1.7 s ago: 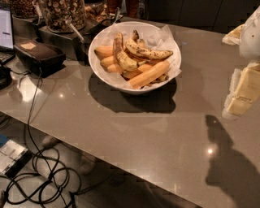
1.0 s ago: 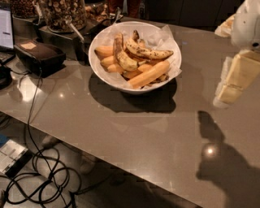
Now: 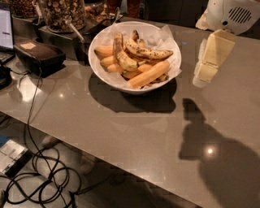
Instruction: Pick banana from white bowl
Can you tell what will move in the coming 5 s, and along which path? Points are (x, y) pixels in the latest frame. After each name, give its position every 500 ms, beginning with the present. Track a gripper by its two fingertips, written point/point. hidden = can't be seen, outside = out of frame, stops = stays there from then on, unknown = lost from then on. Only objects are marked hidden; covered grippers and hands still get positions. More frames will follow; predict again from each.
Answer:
robot gripper: (199, 85)/(197, 26) (179, 74)/(184, 20) (166, 65)/(174, 17) (154, 58)/(163, 14) (146, 52)/(156, 12) (144, 49)/(156, 13) (148, 51)/(159, 18) (150, 54)/(160, 23) (149, 56)/(158, 26) (149, 58)/(157, 30) (148, 61)/(155, 36)

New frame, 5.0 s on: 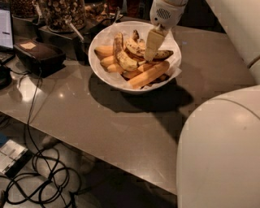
brown-spotted banana: (147, 51) (147, 51) (147, 51) (148, 50) (150, 48) (152, 47) (153, 44) (156, 41) (157, 40) (154, 39) (150, 38)
robot gripper: (148, 61)/(155, 36) (148, 61)/(154, 41) (149, 61)/(153, 47) (150, 60)/(152, 49) (151, 55)/(152, 45) (151, 52)/(152, 42) (151, 49)/(151, 40) (150, 45)/(150, 36) (150, 43)/(149, 35) (147, 42)/(146, 34) (144, 41)/(143, 33)

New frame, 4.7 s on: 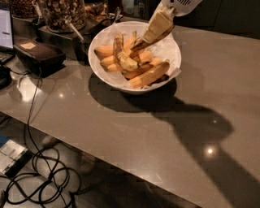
brown-spotted banana: (152, 39) (149, 38) (146, 37) (143, 36) (139, 36) (135, 36) (133, 35) (131, 34) (126, 35) (121, 37) (116, 39)
robot gripper: (146, 42)/(145, 34) (143, 40)/(142, 32) (140, 39)/(139, 31) (137, 38)/(136, 30) (133, 37)/(132, 30) (129, 37)/(127, 29) (127, 36)/(126, 28) (125, 34)/(123, 26) (121, 34)/(119, 26) (115, 36)/(114, 28) (110, 37)/(108, 29)

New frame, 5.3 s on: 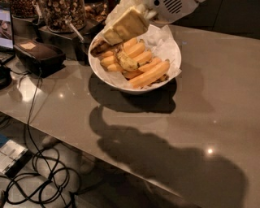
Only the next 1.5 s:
brown-spotted banana: (111, 43) (108, 51) (101, 56) (96, 59)
robot gripper: (106, 41)/(104, 33) (102, 51)/(100, 42) (95, 57)/(94, 48) (90, 60)/(88, 51)

